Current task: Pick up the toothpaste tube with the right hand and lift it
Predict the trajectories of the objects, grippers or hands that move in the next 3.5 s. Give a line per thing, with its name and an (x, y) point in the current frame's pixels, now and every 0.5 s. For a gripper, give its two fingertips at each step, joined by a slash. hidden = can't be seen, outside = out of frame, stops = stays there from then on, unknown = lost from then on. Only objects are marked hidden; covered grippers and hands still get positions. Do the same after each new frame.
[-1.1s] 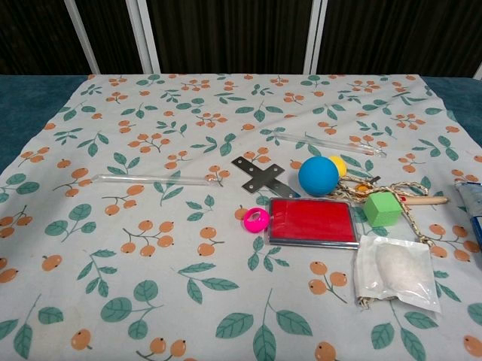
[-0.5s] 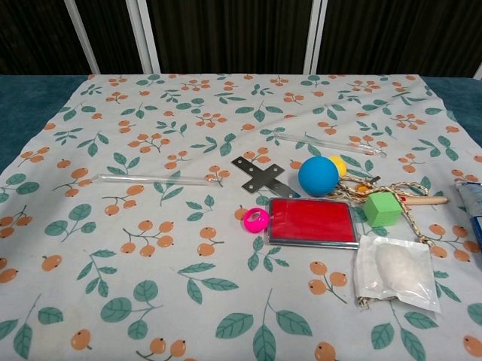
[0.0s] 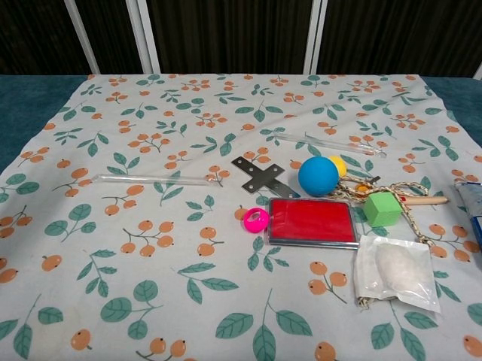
blue and white toothpaste tube: (479, 217) (479, 217) (478, 218) (475, 219) (473, 222) (471, 224) (469, 215) (457, 152)
wooden stick: (410, 200) (410, 200) (410, 200) (410, 200) (410, 200) (410, 200) (410, 200) (390, 199)
right gripper: outside outside outside (470, 217)/(480, 220) (461, 225)/(480, 224) (457, 226)/(480, 226) (455, 209)/(480, 211) (455, 139)/(474, 151)

